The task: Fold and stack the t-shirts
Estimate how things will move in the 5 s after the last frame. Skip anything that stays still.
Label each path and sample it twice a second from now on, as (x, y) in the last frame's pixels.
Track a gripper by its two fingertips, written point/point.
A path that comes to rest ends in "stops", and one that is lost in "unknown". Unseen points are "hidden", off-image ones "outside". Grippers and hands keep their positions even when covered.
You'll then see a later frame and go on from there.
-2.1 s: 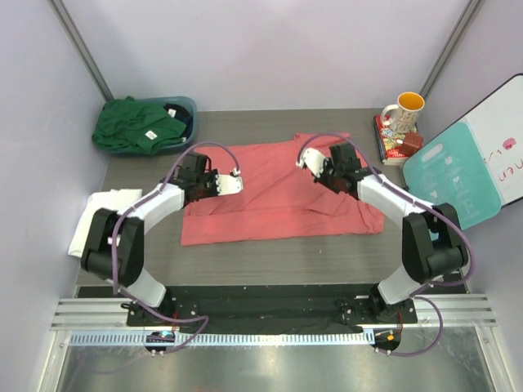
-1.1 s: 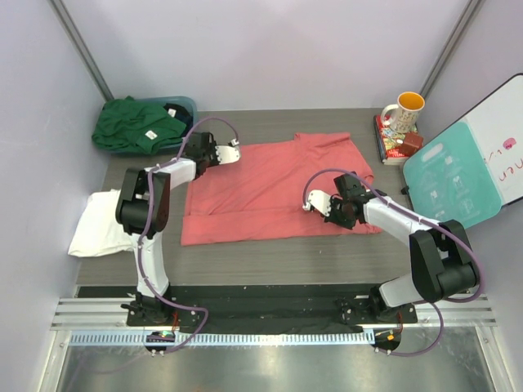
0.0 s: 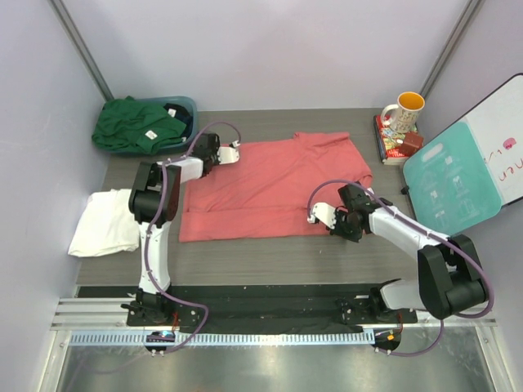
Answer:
robot's left gripper: (198, 154)/(198, 154) (201, 136)/(202, 139) (211, 141)/(218, 161) (207, 153)/(214, 175) (207, 154)/(214, 175) (208, 158)/(215, 179) (209, 160)/(216, 180) (210, 161)/(217, 181) (210, 180)/(210, 203) (209, 197)/(204, 220) (205, 193)/(199, 217)
robot's right gripper: (346, 236)/(346, 236) (343, 227)/(343, 227) (333, 204)/(337, 192) (324, 210)/(328, 196) (325, 207)/(325, 204) (321, 194)/(321, 194) (310, 183)/(310, 181) (312, 156)/(317, 144) (337, 187)/(342, 172) (343, 221)/(345, 205) (343, 206)/(347, 190)

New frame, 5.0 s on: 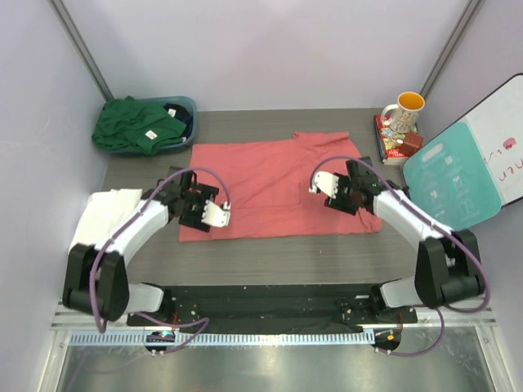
coral red t-shirt: (282, 188) (282, 188) (282, 189) (282, 194) (283, 204) (284, 211) stops
robot's left gripper: (205, 193)/(199, 217) (204, 224)/(193, 247) (206, 222)/(198, 238) (196, 243)/(196, 243) (197, 246)/(184, 264) (204, 158)/(203, 178) (202, 147)/(199, 165) (205, 145)/(200, 164) (207, 154)/(202, 170) (205, 161)/(203, 165) (205, 165)/(205, 165)
robot's right gripper: (343, 206)/(347, 190) (353, 240)/(354, 222) (348, 227)/(350, 218) (352, 233)/(352, 233) (363, 264)/(358, 242) (346, 175)/(361, 161) (351, 147)/(368, 138) (344, 156)/(358, 149) (344, 150)/(358, 143) (344, 156)/(357, 150) (346, 153)/(361, 147)

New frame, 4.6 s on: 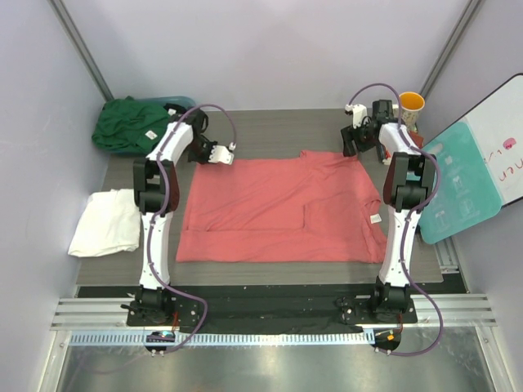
coral red t-shirt: (284, 210) (284, 210) (284, 210) (284, 210) (285, 208) (281, 213) (281, 225) (281, 230) stops
robot's left gripper: (204, 164)/(204, 164) (206, 166)/(206, 166) (209, 168)/(209, 168) (210, 169)/(210, 169) (203, 166)/(203, 166) (186, 166)/(186, 166) (183, 187)/(183, 187) (180, 211)/(180, 211) (180, 211)/(180, 211) (184, 212)/(177, 221) (189, 192)/(186, 199)
robot's right gripper: (345, 154)/(358, 148) (344, 152)/(359, 147) (340, 158)/(349, 156) (347, 156)/(347, 156) (349, 145)/(349, 145) (348, 163)/(348, 163) (359, 189)/(359, 189) (353, 210)/(353, 210) (354, 218)/(354, 218) (349, 229)/(351, 216) (339, 214)/(343, 200)

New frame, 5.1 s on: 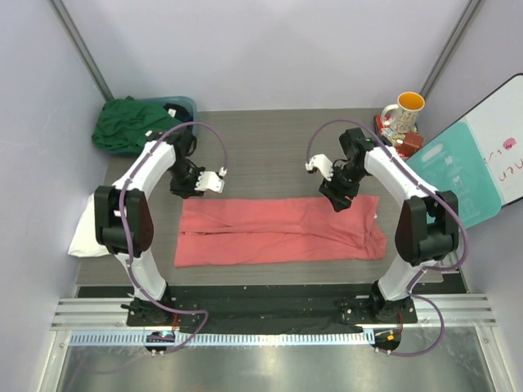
robot's left gripper: (190, 191)/(187, 198) (192, 191)/(190, 199) (188, 209)/(183, 221) (188, 220)/(183, 231) (188, 224)/(184, 234) (187, 228)/(186, 230) (185, 223)/(185, 224) (186, 219)/(185, 220) (187, 222)/(187, 222) (186, 227)/(185, 229) (192, 226)/(188, 233)
robot's right gripper: (335, 211)/(339, 198) (321, 206)/(325, 197) (317, 205)/(320, 196) stops

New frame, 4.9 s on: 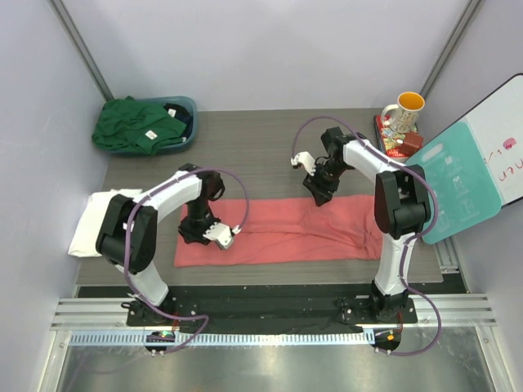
robot's left gripper: (193, 238)/(188, 244) (185, 193)/(183, 200) (187, 195)/(186, 202) (188, 199)/(187, 206) (194, 201)/(192, 208) (195, 203)/(194, 209) (197, 203)/(196, 210) (198, 204)/(197, 210) (198, 201)/(196, 207) (198, 198)/(195, 204) (201, 195)/(199, 201)
robot's right gripper: (317, 205)/(320, 195) (311, 209)/(314, 197) (310, 206)/(311, 203) (312, 206)/(313, 202) (315, 212)/(316, 206) (316, 209)/(317, 203) (317, 209)/(317, 209) (316, 212)/(316, 212) (309, 231)/(309, 231) (314, 252)/(312, 239) (337, 225)/(340, 218)

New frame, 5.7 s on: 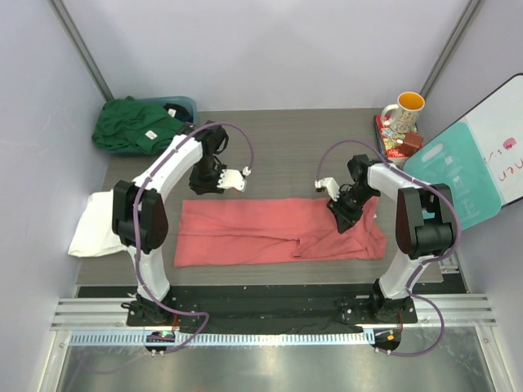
coral red t-shirt: (281, 231) (281, 231) (282, 232) (283, 233) (283, 234) (284, 224) (288, 204) (287, 185) stops
robot's left gripper: (203, 188)/(201, 195) (204, 189)/(201, 195) (205, 187)/(203, 193) (206, 187)/(203, 193) (202, 202)/(201, 206) (199, 208)/(197, 213) (196, 187)/(195, 193) (199, 186)/(199, 192) (203, 188)/(203, 188) (192, 167)/(192, 167) (189, 158)/(189, 158)
robot's right gripper: (339, 232)/(341, 229) (340, 230)/(340, 230) (343, 254)/(343, 254) (348, 262)/(348, 252) (351, 226)/(351, 226) (348, 213)/(348, 213) (336, 154)/(336, 154) (314, 130)/(318, 127) (319, 123)/(319, 123) (285, 176)/(285, 176) (277, 196)/(277, 196)

